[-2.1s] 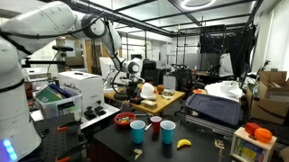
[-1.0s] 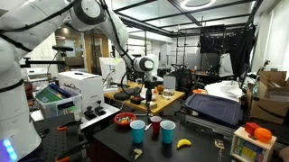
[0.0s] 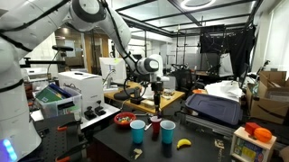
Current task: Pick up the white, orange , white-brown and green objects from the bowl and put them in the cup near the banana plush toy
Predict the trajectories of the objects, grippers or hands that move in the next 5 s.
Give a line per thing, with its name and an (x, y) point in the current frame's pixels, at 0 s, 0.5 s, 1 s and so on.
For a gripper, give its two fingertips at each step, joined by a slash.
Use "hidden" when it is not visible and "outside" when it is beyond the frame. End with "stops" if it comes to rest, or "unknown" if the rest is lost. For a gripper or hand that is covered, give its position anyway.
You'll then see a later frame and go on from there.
small white-brown toy: (158, 115) (164, 113) (165, 117) (167, 121) (168, 125) stops
gripper: (158, 111)/(158, 109) (164, 111)/(164, 109) (164, 114)/(164, 113) (166, 114)/(166, 112) (166, 111)/(166, 110) (160, 106)/(158, 103) (143, 101)/(139, 98) (134, 104)/(131, 100) (130, 106)/(129, 102) (126, 110)/(128, 106) (124, 111)/(129, 109)

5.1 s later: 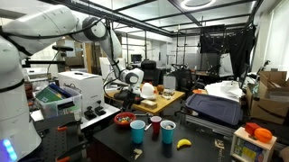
small green toy: (127, 119) (127, 119) (127, 119) (127, 119) (127, 119) (128, 118) (128, 115) (130, 109) (130, 101) (132, 98) (135, 95)
gripper: (124, 112)/(129, 109) (123, 114)/(130, 113) (124, 116)/(131, 115) (122, 117)/(130, 117) (122, 119)/(130, 118) (123, 120)/(129, 119) (125, 119)/(130, 119) (128, 110)/(132, 109) (128, 102)/(132, 101) (130, 98)/(134, 97) (132, 96)/(135, 94)

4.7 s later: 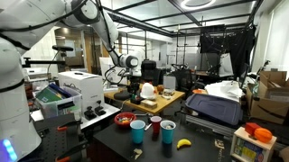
small green toy: (133, 97) (136, 95) (144, 96) (150, 100) (153, 106) (156, 111) (158, 112) (161, 112) (164, 113) (167, 113) (168, 121)
gripper: (131, 97)/(135, 96) (134, 95)/(137, 94) (143, 97)/(146, 96) (149, 101)/(153, 100) (150, 106)/(154, 104) (154, 111)/(158, 110) (155, 113)/(159, 112) (160, 109)/(165, 107) (163, 109)/(168, 108) (164, 114)/(169, 112) (167, 116)/(172, 114)

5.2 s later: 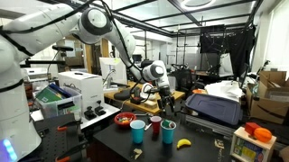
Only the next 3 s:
gripper: (166, 115)/(173, 112) (161, 105)/(168, 102) (149, 94)/(152, 90) (142, 91)/(142, 88) (136, 83)/(133, 82) (130, 73)/(126, 72) (122, 66)/(118, 65)

